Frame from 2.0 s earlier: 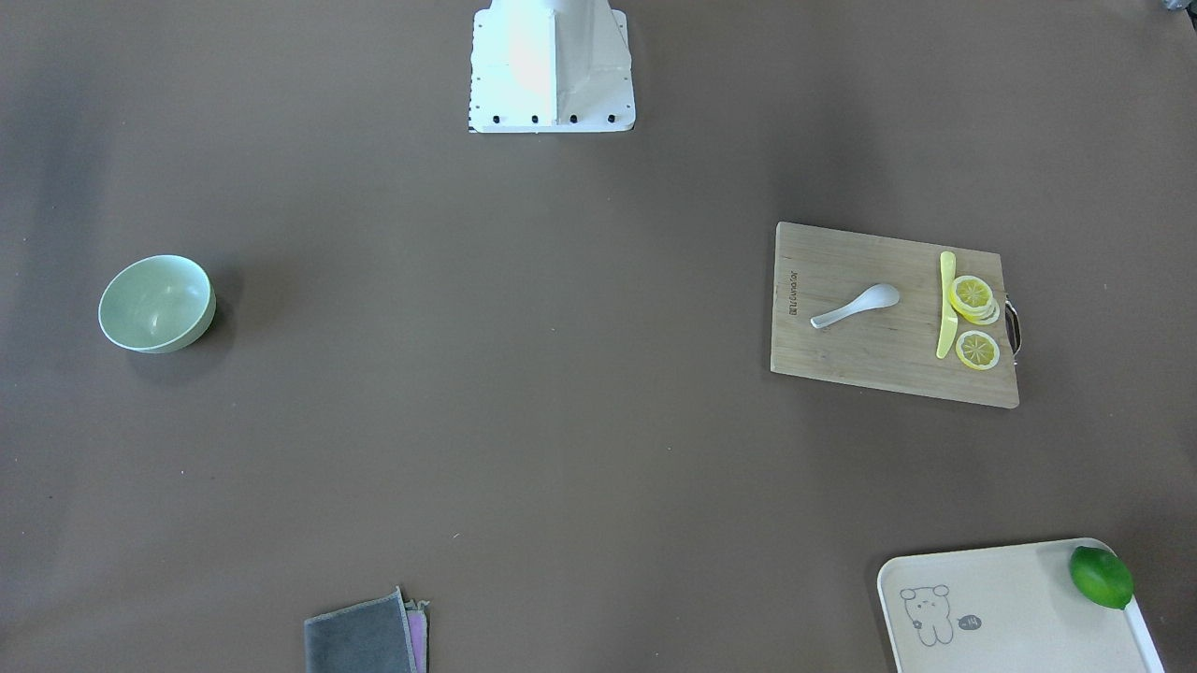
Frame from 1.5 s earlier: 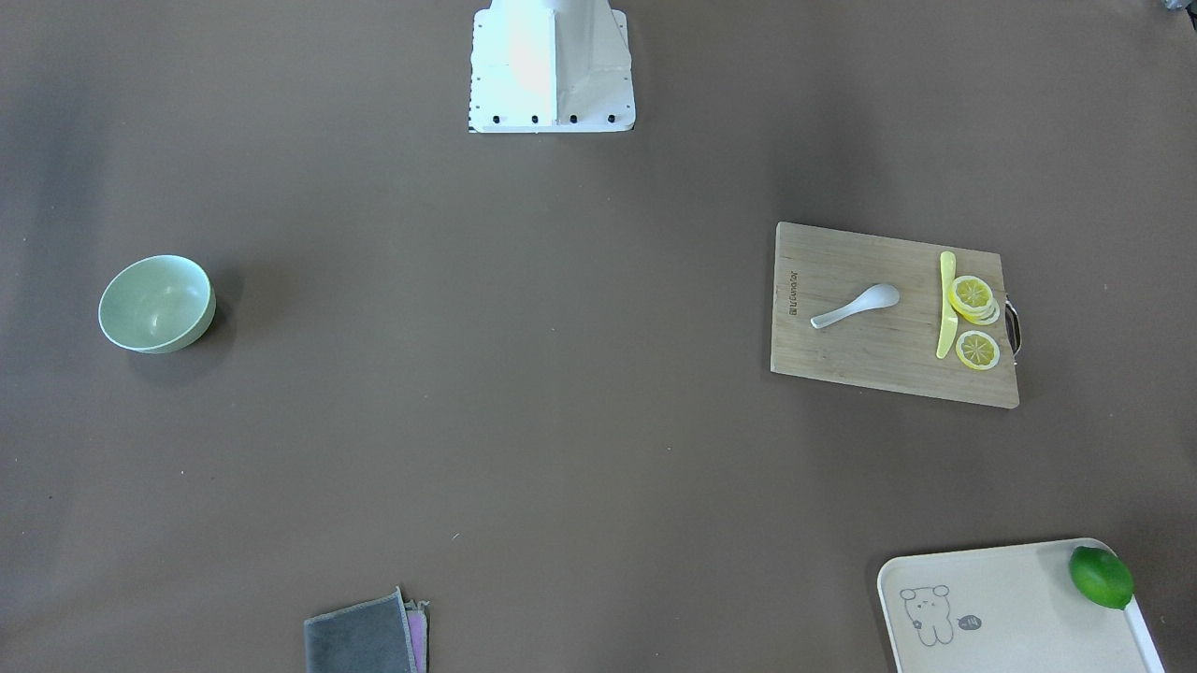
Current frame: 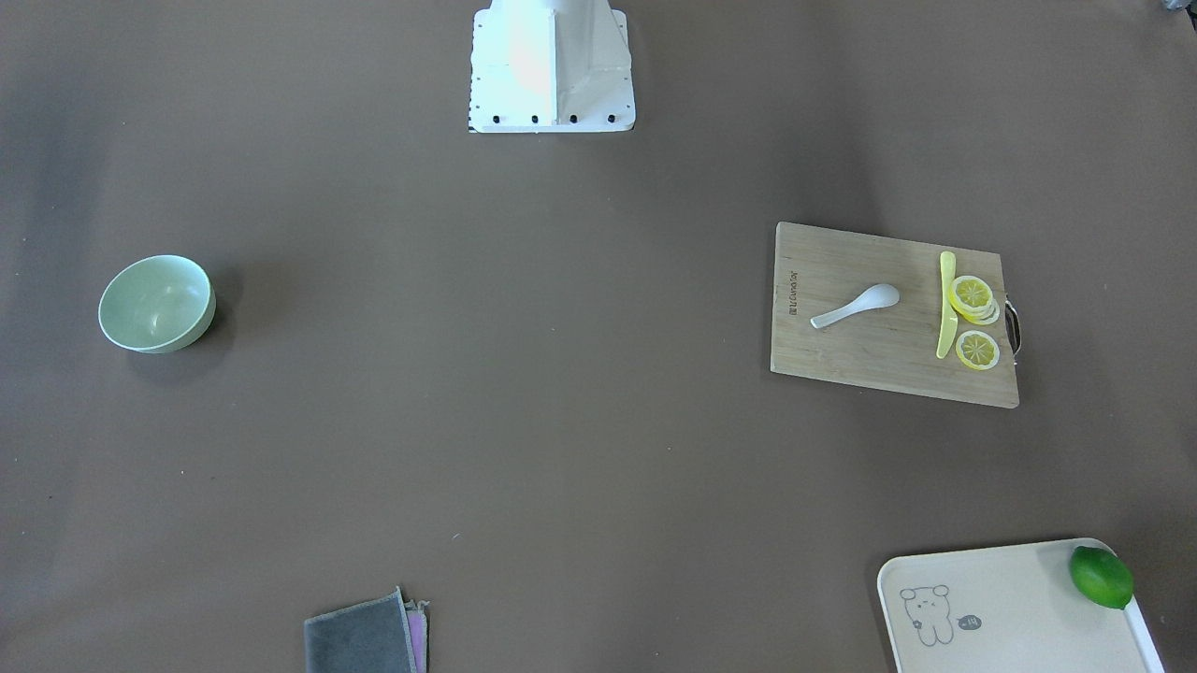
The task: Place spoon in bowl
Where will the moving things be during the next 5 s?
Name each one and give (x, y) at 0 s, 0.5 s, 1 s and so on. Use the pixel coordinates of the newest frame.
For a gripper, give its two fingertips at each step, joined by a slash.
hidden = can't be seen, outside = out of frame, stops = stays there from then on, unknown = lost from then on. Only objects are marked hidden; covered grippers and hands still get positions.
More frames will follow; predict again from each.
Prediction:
pale green bowl: (157, 305) (157, 305) (157, 305) (157, 305) (157, 305) (157, 305) (157, 305) (157, 305) (159, 304) (175, 299) (247, 289)
robot's right gripper: outside outside outside outside outside (36, 288)/outside (108, 307)/(41, 311) (148, 298)/(83, 303) (148, 301)/(87, 304) (146, 296)/(131, 297) (160, 275)/(158, 276)

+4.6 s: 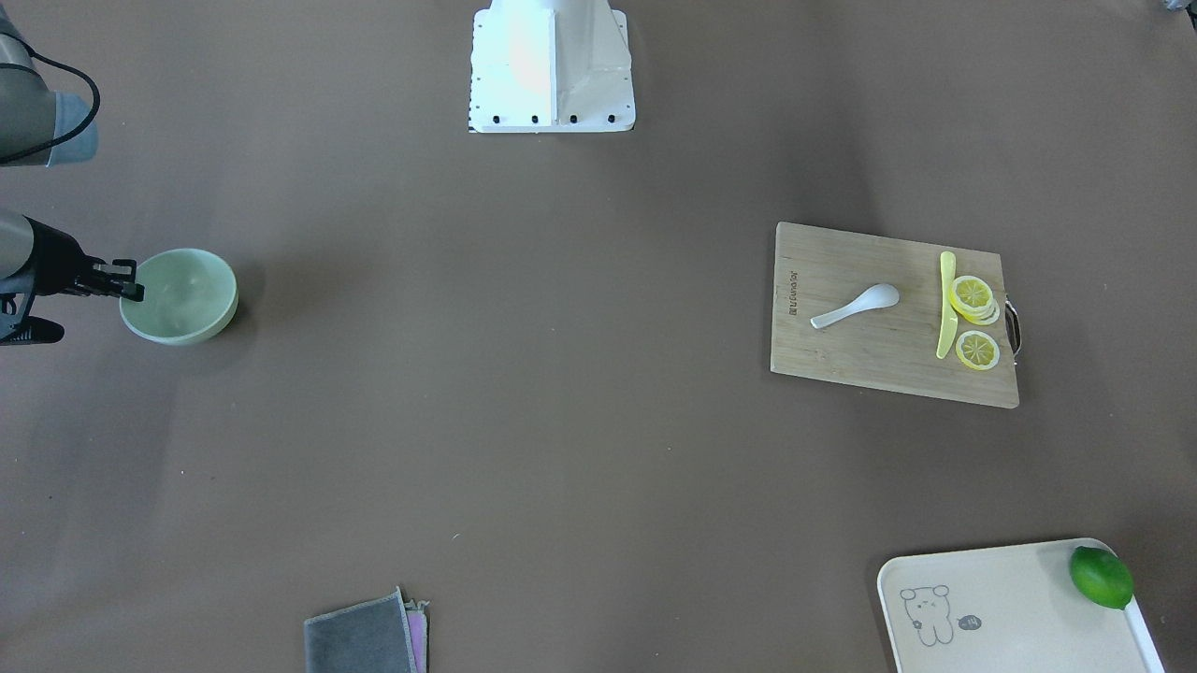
pale green bowl: (180, 297) (273, 286) (365, 274) (442, 264) (494, 256) (531, 251) (551, 253) (556, 260) (562, 268) stops
robot's left gripper: outside outside outside outside/(1179, 185) (1124, 230)/(1067, 221) (1030, 252)/(973, 241) (987, 258)/(930, 244) (936, 261)/(878, 246) (885, 256)/(828, 236) (909, 274)/(849, 244) (933, 288)/(874, 255)
robot's right gripper: (145, 292)/(142, 292) (176, 275)/(174, 275) (308, 277)/(305, 277) (412, 264)/(410, 264) (460, 253)/(457, 253) (496, 244)/(493, 244) (521, 261)/(518, 261) (532, 266)/(513, 265) (526, 274)/(468, 270) (485, 290)/(426, 284) (459, 303)/(401, 295)

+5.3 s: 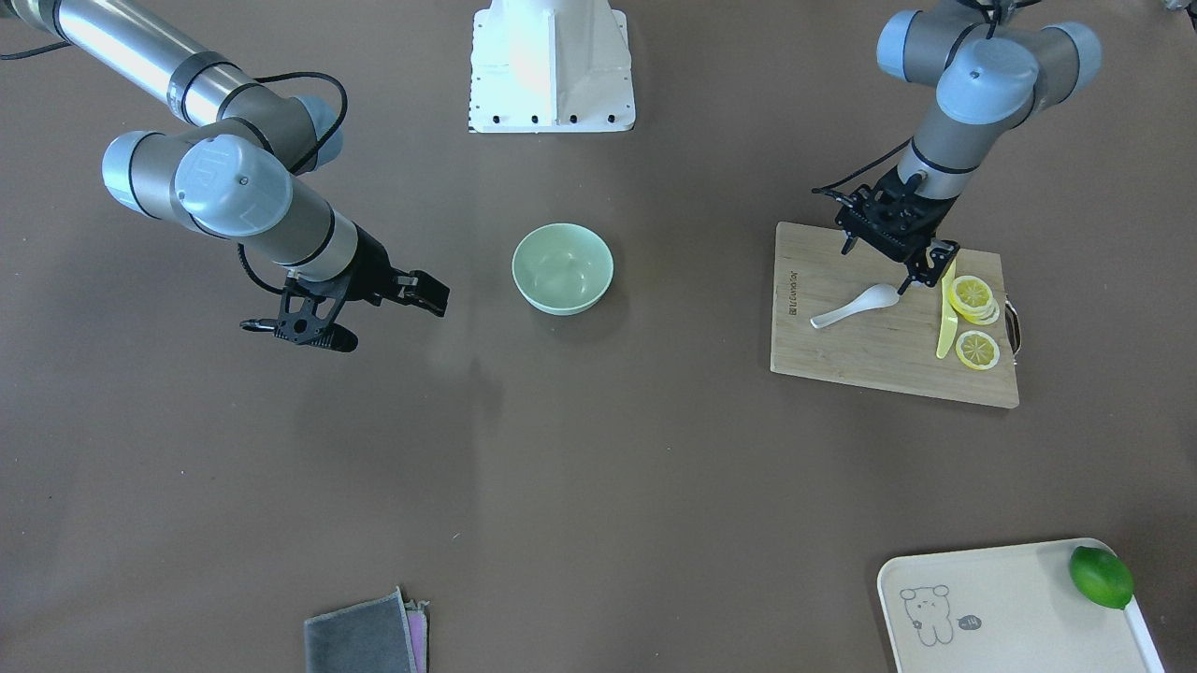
robot's left gripper: (894, 295)/(842, 258) (873, 296)/(825, 258) (874, 299)/(828, 259) (882, 310)/(837, 268) (892, 330)/(846, 288) (887, 331)/(847, 293) (876, 316)/(849, 290) (876, 312)/(851, 288) (878, 314)/(849, 286) (877, 314)/(852, 290) (869, 299)/(853, 284)
robot's right gripper: (436, 314)/(378, 305) (351, 343)/(283, 340) (228, 321)/(150, 335) (195, 315)/(117, 330) (179, 313)/(101, 328) (167, 313)/(88, 328) stops

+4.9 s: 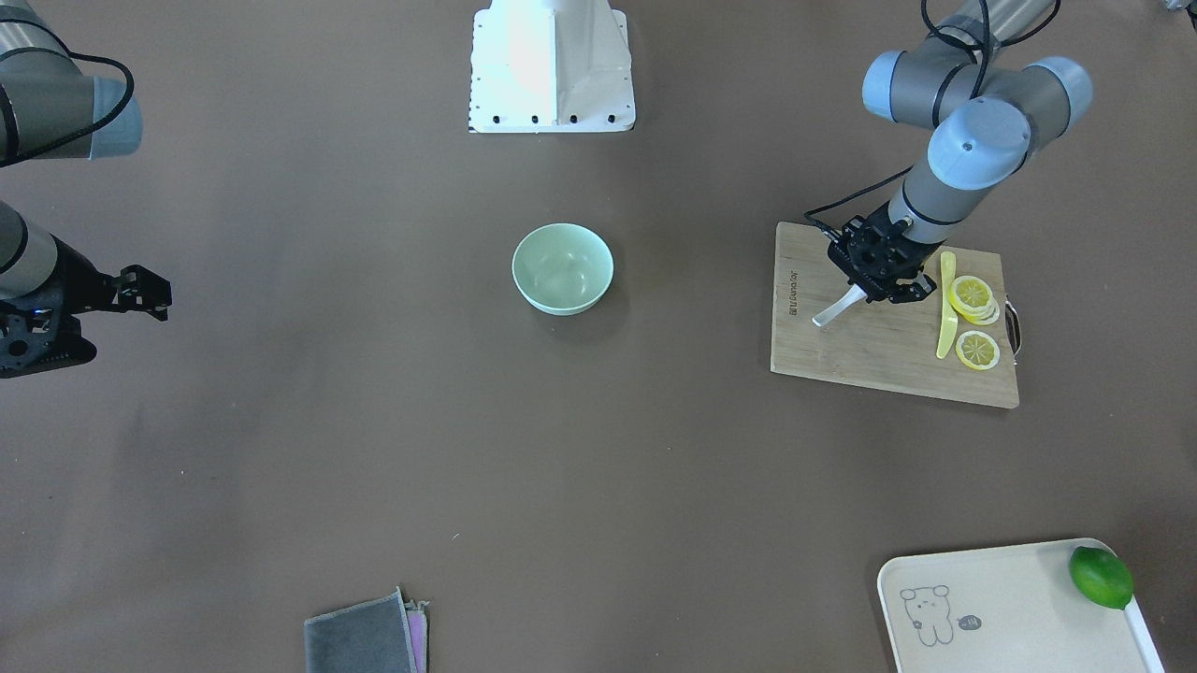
white soup spoon: (853, 297) (798, 285) (743, 273) (685, 264) (617, 267) (571, 272) (563, 279) (555, 285) stops
robot's left gripper: (870, 304)/(854, 289) (847, 283)/(830, 268) (776, 268)/(757, 255) (691, 254)/(672, 242) (613, 248)/(593, 237) (580, 256)/(559, 246) (571, 261)/(550, 252) (591, 262)/(534, 235) (630, 262)/(571, 233) (802, 327)/(738, 298) (1093, 331)/(1020, 306)
robot's right gripper: (162, 314)/(83, 329) (138, 313)/(57, 327) (69, 294)/outside (36, 267)/outside (27, 263)/outside (22, 260)/outside (22, 260)/outside (22, 260)/outside (20, 258)/outside (15, 252)/outside outside

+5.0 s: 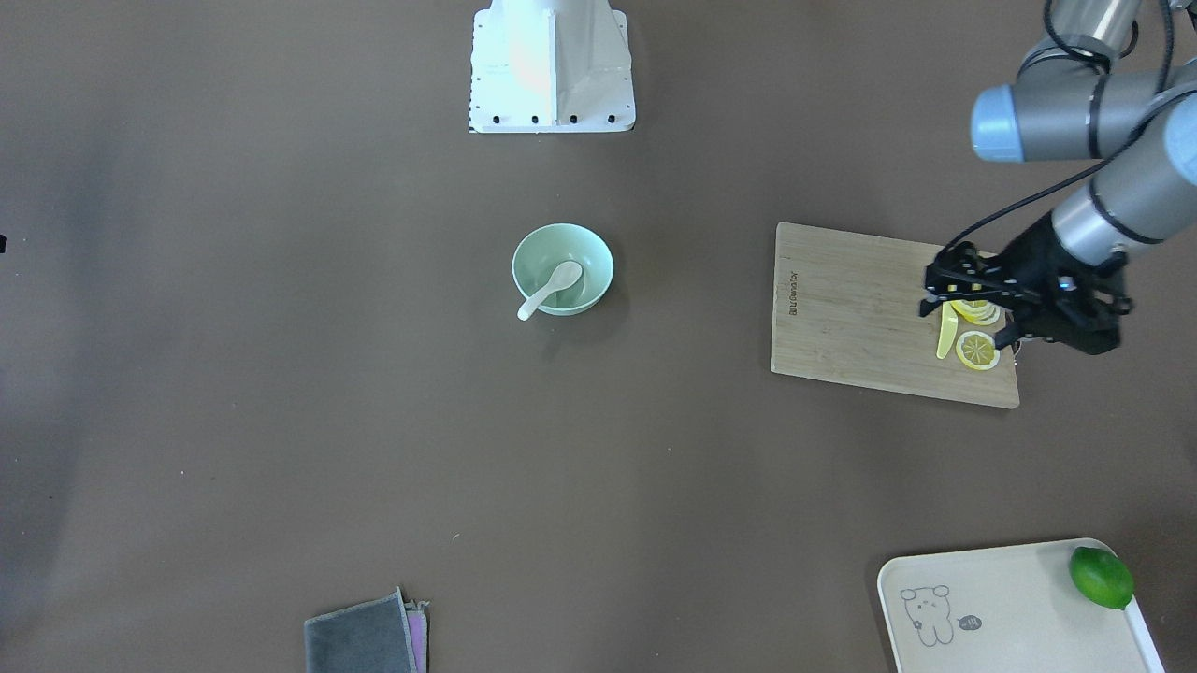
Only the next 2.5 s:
robot's left gripper: (1118, 326)/(1044, 302) outside outside outside outside outside

